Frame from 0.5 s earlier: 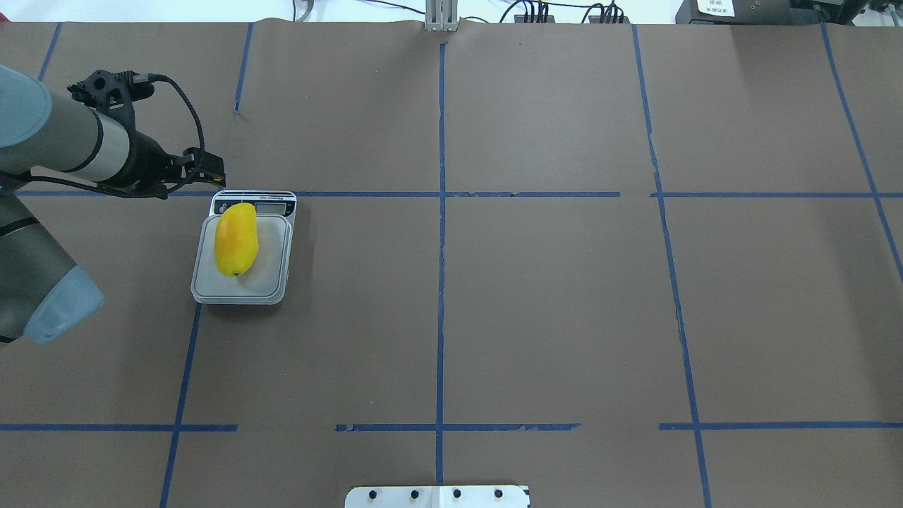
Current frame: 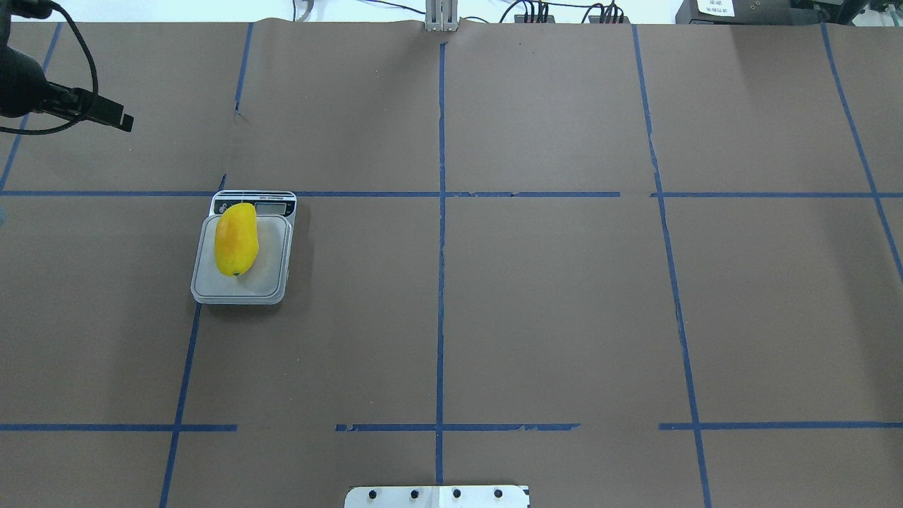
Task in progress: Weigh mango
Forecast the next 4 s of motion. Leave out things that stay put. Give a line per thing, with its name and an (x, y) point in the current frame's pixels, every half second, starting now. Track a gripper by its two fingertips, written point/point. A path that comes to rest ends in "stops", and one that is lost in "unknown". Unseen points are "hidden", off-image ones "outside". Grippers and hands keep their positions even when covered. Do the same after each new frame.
robot's left gripper: (77, 114)/(130, 125) (66, 106)/(119, 120) (66, 104)/(119, 118) (53, 110)/(104, 128) outside/(30, 130) outside outside outside outside

